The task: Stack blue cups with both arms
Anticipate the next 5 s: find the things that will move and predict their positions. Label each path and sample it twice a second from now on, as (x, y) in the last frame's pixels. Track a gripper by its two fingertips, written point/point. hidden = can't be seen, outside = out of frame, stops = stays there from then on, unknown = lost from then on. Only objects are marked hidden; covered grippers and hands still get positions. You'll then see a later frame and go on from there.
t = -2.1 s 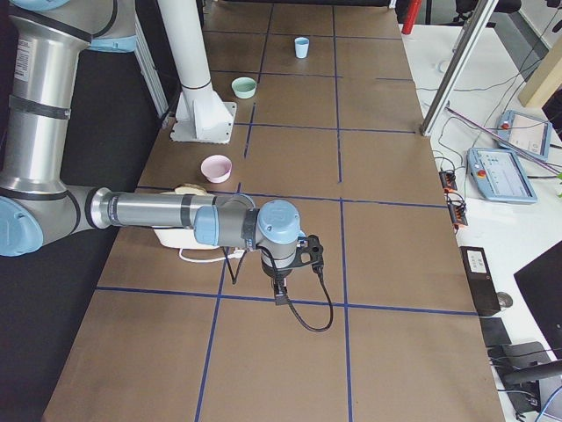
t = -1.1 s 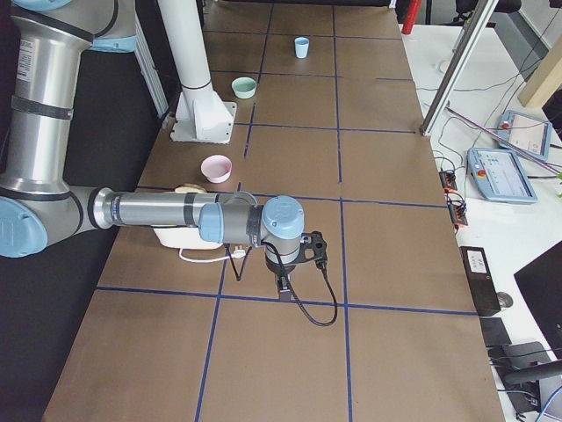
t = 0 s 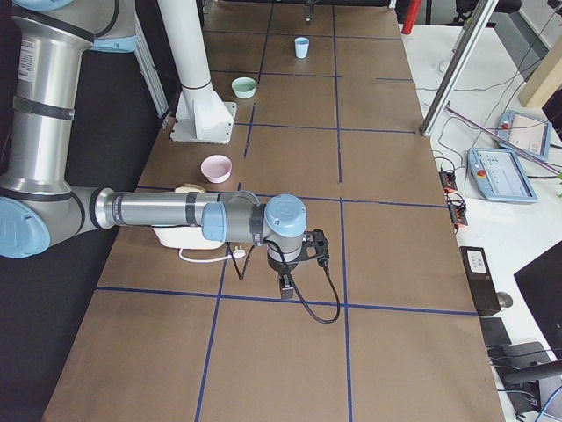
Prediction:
light blue cup: (301, 47) (301, 47) (301, 48) (302, 49) (307, 56) (316, 71) (312, 96) (309, 119) stops
robot's left gripper: (306, 23)/(304, 30) (299, 36)/(299, 44) (296, 42)/(296, 49) (296, 47)/(296, 48) (306, 54)/(306, 54) (311, 79)/(311, 79) (308, 112)/(308, 112) (304, 115)/(304, 119) (305, 91)/(306, 102) (312, 45)/(307, 54) (317, 2)/(311, 10)
robot's right gripper: (280, 263)/(285, 293) (280, 263)/(285, 293) (280, 263)/(284, 293) (280, 263)/(285, 293) (280, 262)/(285, 293) (280, 260)/(285, 290) (280, 259)/(285, 290) (280, 259)/(285, 289) (280, 259)/(285, 289) (286, 253)/(291, 283) (300, 237)/(304, 265)

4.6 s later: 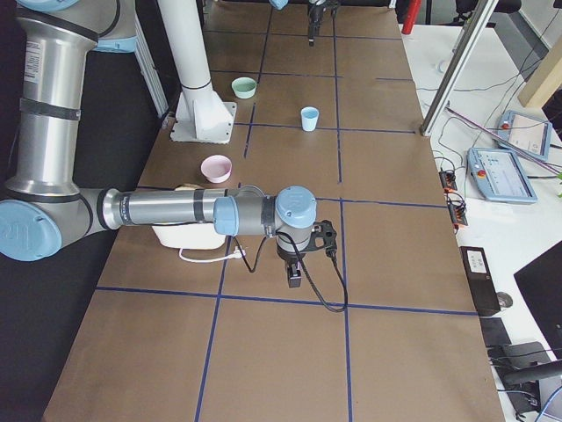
light blue cup: hidden hidden (293, 244) (294, 244) (295, 244) (298, 236) (304, 223) (308, 184) (311, 130) (310, 111) (308, 105)
robot's left gripper: (313, 40)/(308, 49) outside/(311, 6) outside outside stops
robot's right gripper: (287, 252)/(292, 282) (301, 235)/(305, 263) (300, 220)/(303, 246) (296, 233)/(298, 258) (294, 238)/(295, 262) (290, 242)/(291, 261) (299, 241)/(299, 241) (316, 188)/(316, 189) (313, 131)/(313, 131) (304, 110)/(303, 110) (306, 110)/(306, 111)

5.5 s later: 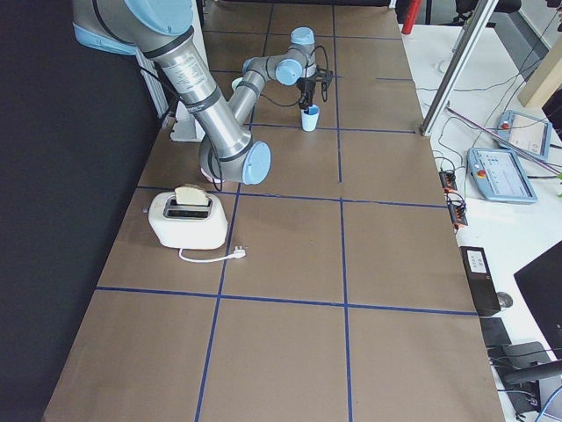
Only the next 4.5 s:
robot's right gripper: (311, 107)/(307, 115) (319, 117)/(317, 133) (321, 176)/(325, 196) (298, 241)/(307, 268) (280, 258)/(287, 288) stops

